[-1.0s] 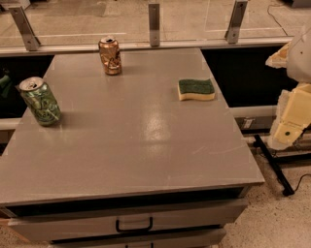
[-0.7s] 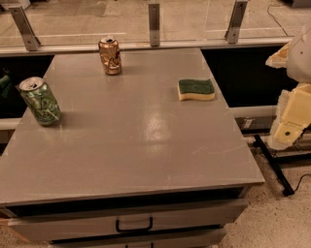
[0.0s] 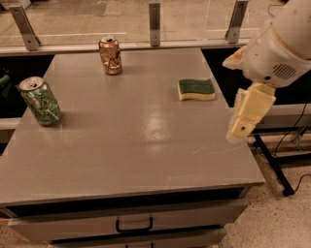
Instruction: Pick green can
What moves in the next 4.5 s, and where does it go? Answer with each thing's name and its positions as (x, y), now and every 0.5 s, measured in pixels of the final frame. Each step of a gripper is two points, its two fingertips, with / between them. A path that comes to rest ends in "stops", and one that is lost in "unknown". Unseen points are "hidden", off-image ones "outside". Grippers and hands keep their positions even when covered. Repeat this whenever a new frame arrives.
green can: (40, 102) (40, 102) (40, 102) (40, 102) (40, 102) (40, 102) (40, 102) (39, 103) (48, 99) (77, 87)
robot gripper: (234, 138)/(224, 64) (167, 125)/(162, 50) (144, 121)/(140, 46) (123, 116)/(122, 48) (101, 111)/(104, 50) (74, 115)/(79, 59) (48, 122)/(51, 71) (32, 118)/(38, 82) (36, 109)/(42, 85) (65, 96)/(72, 72)

